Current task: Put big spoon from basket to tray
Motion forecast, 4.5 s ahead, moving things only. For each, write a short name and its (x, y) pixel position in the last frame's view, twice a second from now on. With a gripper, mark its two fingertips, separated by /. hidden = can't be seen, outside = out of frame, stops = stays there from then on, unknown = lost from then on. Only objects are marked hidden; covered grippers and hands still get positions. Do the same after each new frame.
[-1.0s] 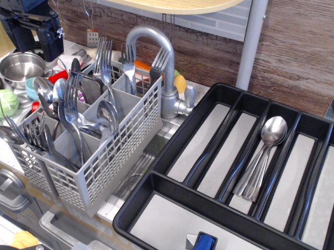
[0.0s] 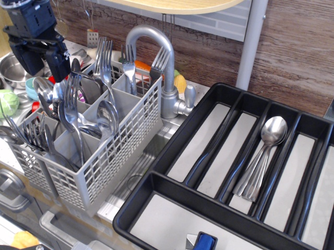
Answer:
big metal spoon: (55, 118) (55, 119) (52, 123) (39, 102) (14, 24) (102, 15) (183, 35) (232, 99) (248, 128) (248, 143)
black robot gripper: (34, 73)/(61, 81) (40, 88)/(60, 93) (50, 96)/(57, 97) (47, 93)/(54, 94) outside outside outside (231, 52)/(240, 49) (253, 87)/(261, 85) (250, 107)/(259, 104)

